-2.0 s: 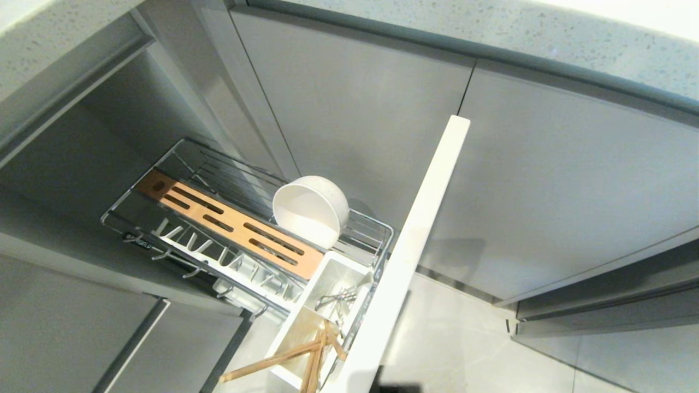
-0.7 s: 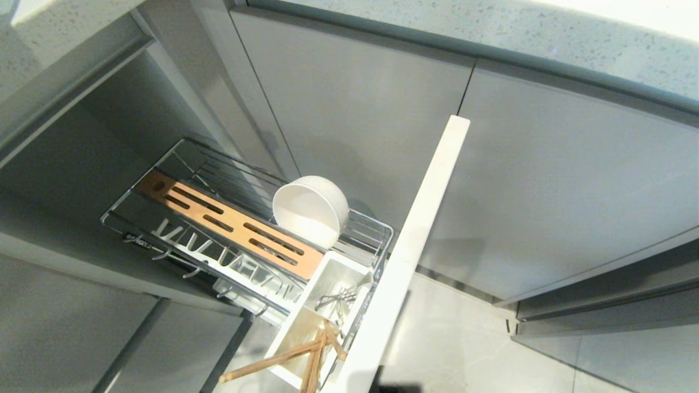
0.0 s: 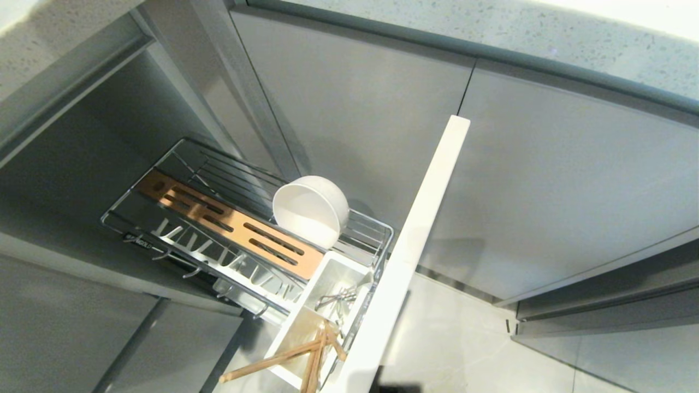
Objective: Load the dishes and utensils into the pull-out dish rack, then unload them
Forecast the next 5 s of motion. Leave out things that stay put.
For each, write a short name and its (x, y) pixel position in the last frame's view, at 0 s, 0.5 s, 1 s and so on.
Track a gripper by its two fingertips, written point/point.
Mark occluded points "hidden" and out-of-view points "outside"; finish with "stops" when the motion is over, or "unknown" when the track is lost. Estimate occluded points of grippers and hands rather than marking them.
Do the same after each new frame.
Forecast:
pink plate: hidden (87, 27) (130, 82) (175, 140) (213, 187) (220, 201) (217, 215) (215, 223) (214, 228) (215, 235) (219, 246)
robot's left gripper: outside outside outside outside (179, 86)/(180, 82) (175, 109)/(176, 105) (175, 127)/(176, 124) (172, 139)/(172, 136) (173, 151)/(173, 148) (168, 166)/(168, 163) (171, 181)/(171, 178)

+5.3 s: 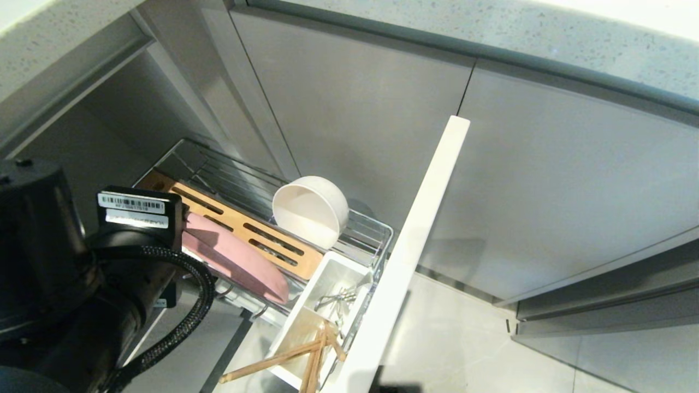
robot's left gripper: (182, 208)/(182, 206) (183, 227)/(185, 205) (179, 247)/(187, 189) (162, 249)/(174, 172) (138, 227)/(150, 133) (132, 195)/(143, 135) (107, 90)/(107, 88) outside outside outside outside

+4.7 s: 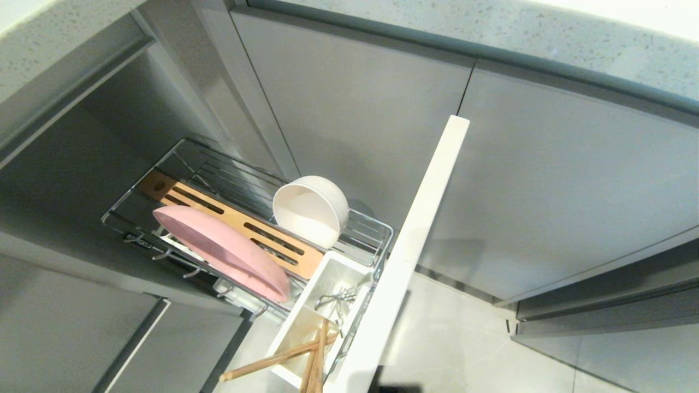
robot's left gripper: outside outside outside outside outside outside outside outside outside outside (110, 69)/(111, 67)

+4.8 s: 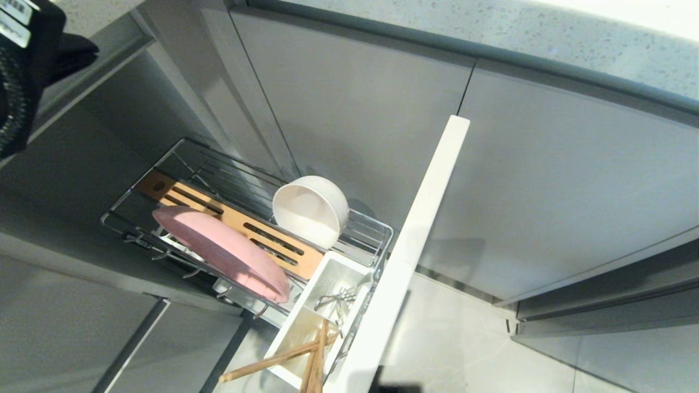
robot's left gripper: (70, 29)/(71, 27) (128, 92)/(129, 91) (139, 139)/(144, 132) (122, 204)/(161, 148) (138, 238)/(181, 158) (152, 254)/(200, 169) (162, 283)/(214, 198) (172, 283)/(223, 200) (189, 289)/(239, 213) (192, 284)/(243, 210) (200, 278)/(246, 204)

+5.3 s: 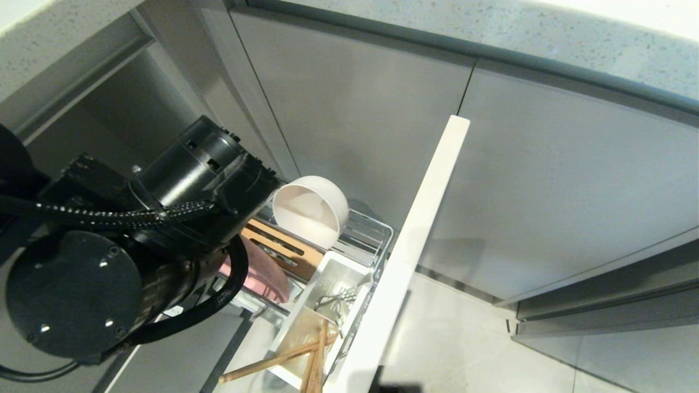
pink plate: (222, 253) (223, 256) (216, 248) (204, 207) (202, 154) (178, 91) (168, 69) (156, 24) hidden hidden hidden
robot's left gripper: (208, 264)/(236, 220) (217, 244)/(223, 233) (207, 225)/(215, 214) (193, 172)/(202, 160) (186, 112)/(196, 98) (145, 16)/(157, 0) outside outside outside outside outside

